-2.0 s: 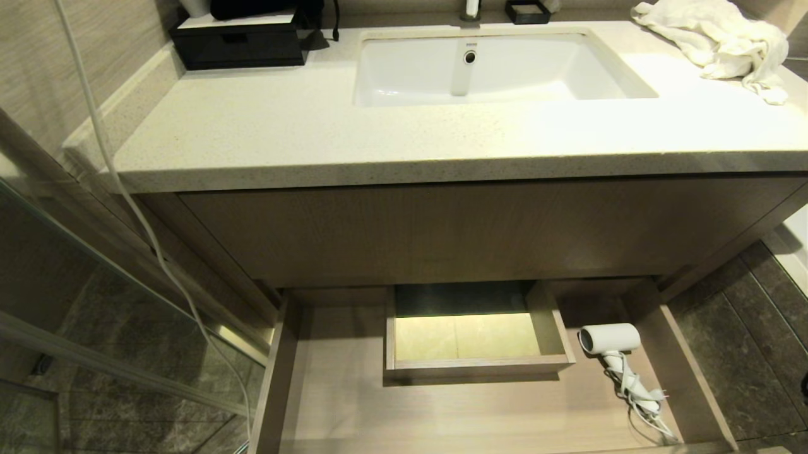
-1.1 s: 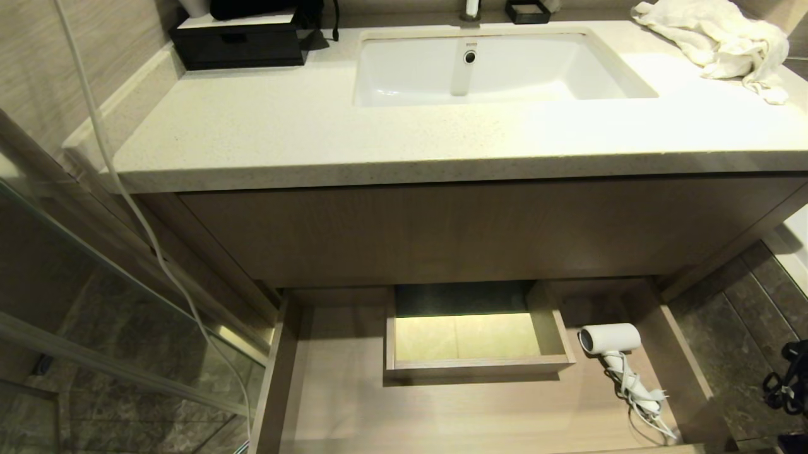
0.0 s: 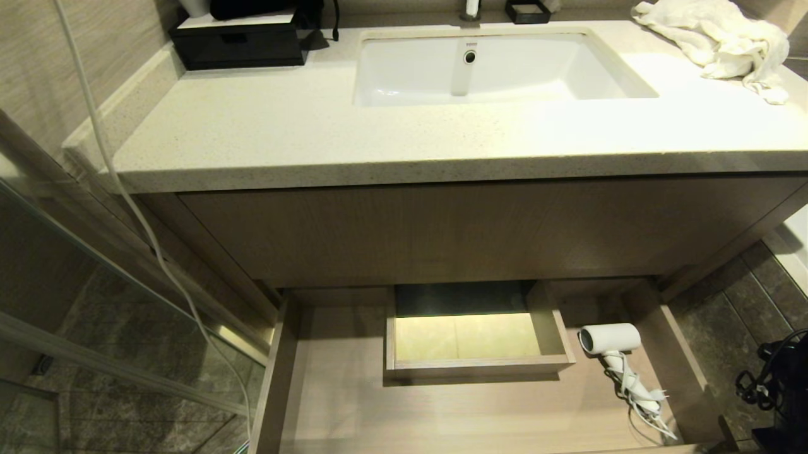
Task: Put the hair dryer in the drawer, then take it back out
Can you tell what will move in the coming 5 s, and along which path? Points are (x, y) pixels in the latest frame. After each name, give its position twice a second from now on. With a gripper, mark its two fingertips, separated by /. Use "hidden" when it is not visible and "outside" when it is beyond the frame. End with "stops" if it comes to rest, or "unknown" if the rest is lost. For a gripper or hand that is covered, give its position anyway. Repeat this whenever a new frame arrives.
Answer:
wooden vanity drawer: (486, 375) (486, 375) (486, 374) (486, 371) (483, 367) (481, 359) (479, 347) (478, 336) (476, 328) stops
white hair dryer: (622, 362) (622, 362) (621, 361) (619, 356) (615, 349) (609, 335) (600, 315) (590, 295) (584, 284) stops
robot's right gripper: outside outside outside (798, 452)/(801, 452) (794, 438)/(796, 438) (779, 415)/(781, 415) (760, 387)/(762, 387) (734, 356)/(735, 356) (738, 349)/(740, 349) (733, 339)/(734, 338) (710, 327)/(711, 326)

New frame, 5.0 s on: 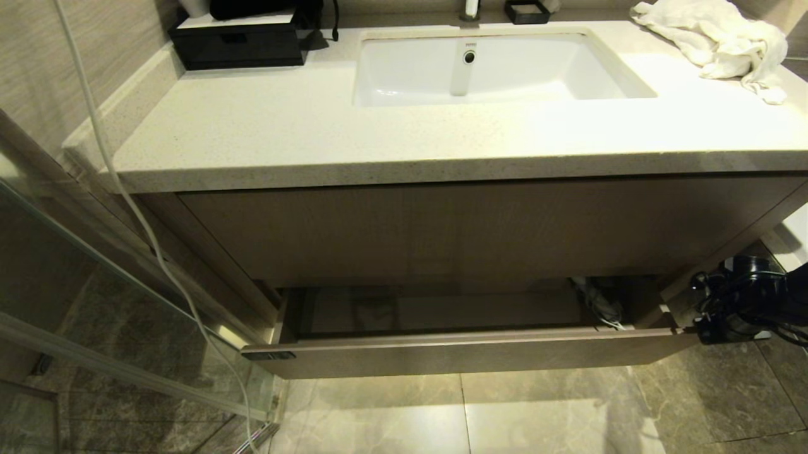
wooden vanity drawer: (475, 328) (472, 317) (472, 311) (472, 305) stops
robot's right gripper: (710, 327)/(711, 326) (692, 309)/(693, 309) (684, 287)/(686, 287) (696, 312)/(697, 311) (716, 326)/(718, 326) (715, 323)/(716, 322) (713, 285)/(713, 284) (689, 305)/(694, 262) (674, 292)/(683, 230) (648, 313)/(649, 253) (610, 332)/(604, 273)

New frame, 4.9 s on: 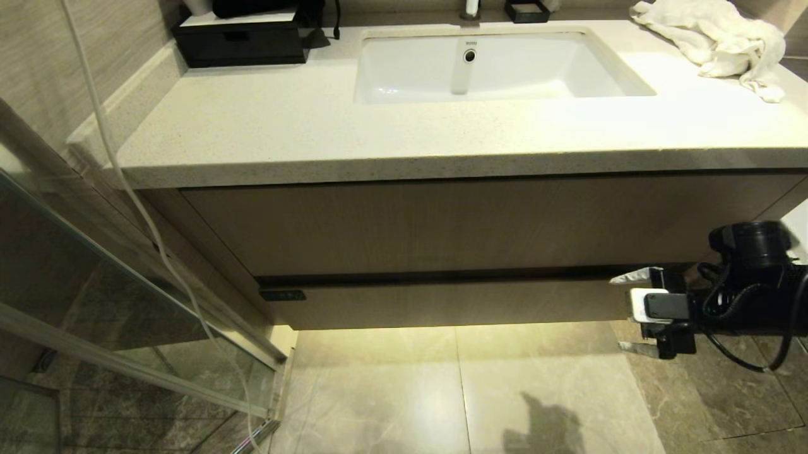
robot's right gripper: (615, 335)/(609, 275) (585, 315)/(582, 263) (574, 315)/(574, 265) (566, 312)/(566, 265) (560, 312)/(561, 266) (556, 310)/(559, 266) (552, 308)/(556, 265) (553, 312)/(558, 270) (552, 314)/(558, 272) (554, 317)/(560, 275) (556, 320)/(563, 279)

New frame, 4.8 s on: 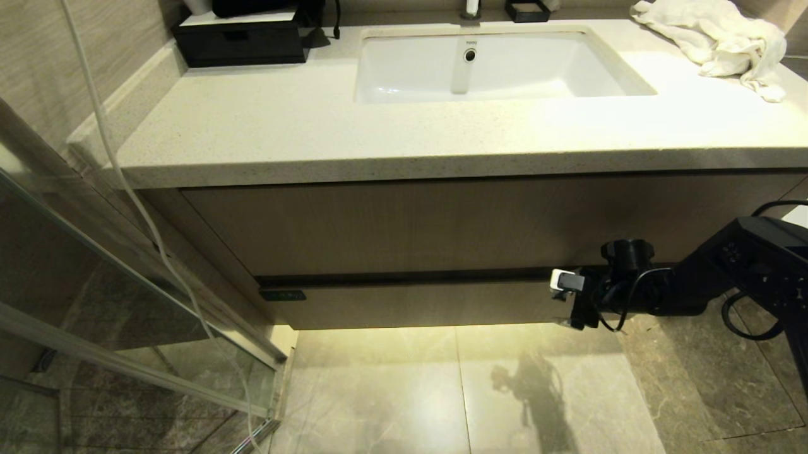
robot's right gripper: (555, 318)/(562, 277) (563, 329)/(570, 287) (559, 314)/(568, 272) (554, 306)/(564, 265) (549, 308)/(559, 269) (551, 315)/(560, 276) (556, 332)/(564, 292) (557, 328)/(563, 285) (548, 316)/(549, 270) (543, 308)/(546, 264) (541, 308)/(544, 264)

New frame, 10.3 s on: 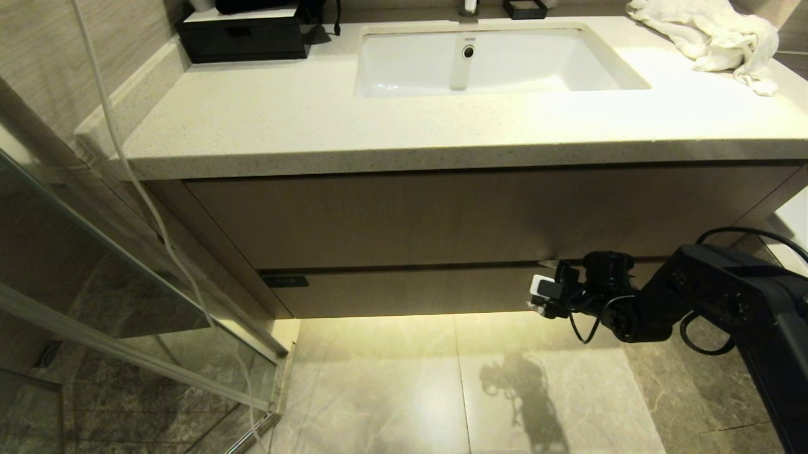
wooden vanity drawer: (470, 291) (470, 291) (471, 296) (472, 305) (475, 323) (477, 333) (477, 338) (479, 348) (481, 361) stops
white hair dryer: hidden hidden hidden hidden (590, 290) (592, 295) (597, 302) (603, 317) (612, 339) (616, 352) (616, 353)
robot's right gripper: (529, 299)/(539, 259) (529, 307)/(539, 268) (536, 324)/(543, 283) (544, 332)/(550, 290) (548, 341)/(553, 298) (590, 363)/(588, 310) (629, 370)/(626, 309) (650, 369)/(652, 307) (682, 351)/(699, 296) (709, 370)/(740, 322) (689, 381)/(731, 345)

